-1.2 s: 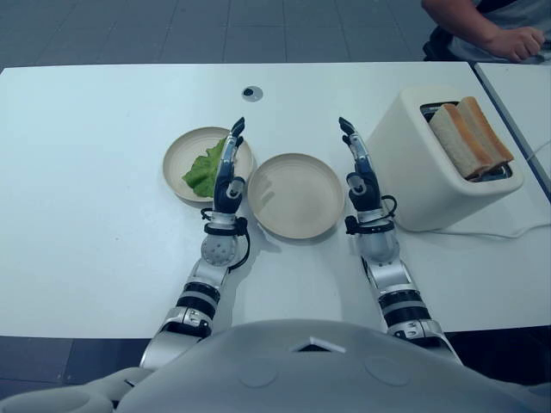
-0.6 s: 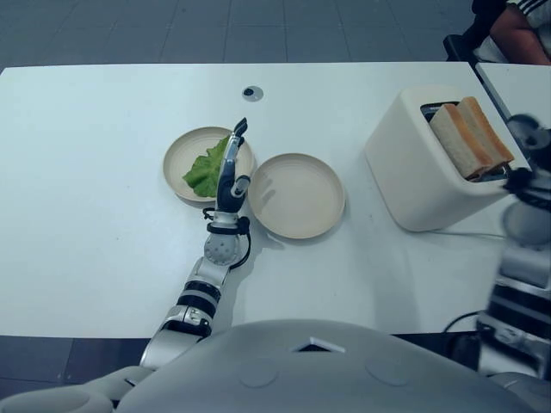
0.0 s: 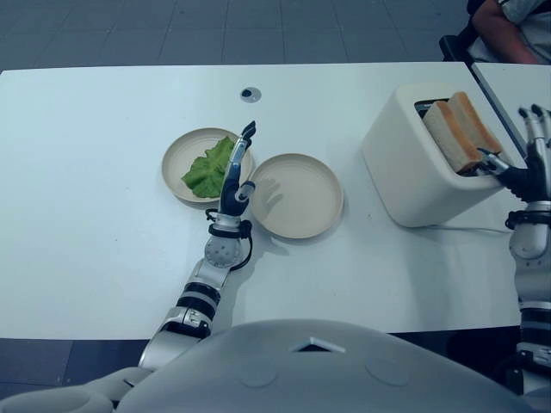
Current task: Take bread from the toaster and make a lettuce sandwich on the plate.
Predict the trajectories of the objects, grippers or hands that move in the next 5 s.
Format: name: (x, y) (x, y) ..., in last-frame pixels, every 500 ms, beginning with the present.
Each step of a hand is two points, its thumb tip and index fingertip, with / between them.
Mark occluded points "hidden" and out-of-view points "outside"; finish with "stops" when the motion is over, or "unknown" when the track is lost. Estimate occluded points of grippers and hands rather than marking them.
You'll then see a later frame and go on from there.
slice of bread: (467, 135) (474, 127) (328, 123) (291, 202) stops
slice of bread: (449, 141) (455, 139) (455, 140) (455, 140) (455, 140) (455, 140) (457, 139) (417, 120) (358, 123) (312, 178) (293, 186)
green lettuce leaf: (211, 168) (211, 168) (211, 168) (211, 168) (220, 168) (264, 188) (293, 205) stops
left robot hand: (251, 185)/(254, 122) (251, 186)/(256, 122) (214, 183)/(210, 112) (224, 165)/(202, 124) (222, 170)/(216, 146) (257, 188)/(259, 169) (286, 202)/(288, 168) (254, 195)/(249, 129) (239, 202)/(235, 123) (291, 239)/(301, 186) (252, 238)/(265, 216)
right robot hand: (478, 150)/(522, 109) (480, 136)/(503, 121) (351, 121)/(363, 100) (306, 193)/(308, 175) (318, 184)/(313, 139) (391, 160)/(400, 83) (441, 153)/(471, 90) (422, 134)/(449, 99) (385, 120)/(396, 102) (349, 146)/(344, 144) (309, 229)/(297, 218)

